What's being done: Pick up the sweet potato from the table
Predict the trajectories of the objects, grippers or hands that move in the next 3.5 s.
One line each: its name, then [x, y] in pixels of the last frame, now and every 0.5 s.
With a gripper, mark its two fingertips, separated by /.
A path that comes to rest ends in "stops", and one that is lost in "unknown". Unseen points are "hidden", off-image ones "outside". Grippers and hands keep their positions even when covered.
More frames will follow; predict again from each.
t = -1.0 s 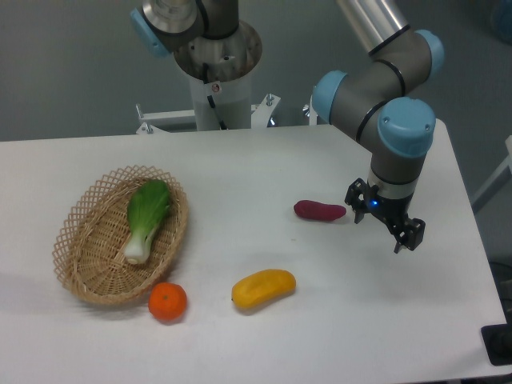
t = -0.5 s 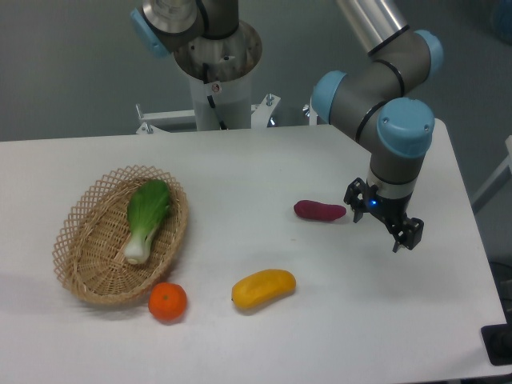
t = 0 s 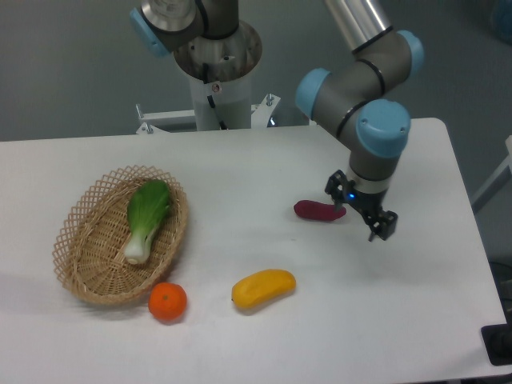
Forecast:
purple sweet potato: [319, 210] [319, 210] [319, 210] [319, 210] [328, 212] [346, 215] [366, 221] [378, 231]
gripper: [373, 235]/[340, 209] [334, 223]/[311, 191] [321, 222]/[303, 189] [317, 219]/[306, 199] [323, 216]/[322, 214] [341, 220]/[338, 217] [363, 225]/[360, 223] [379, 234]/[375, 232]

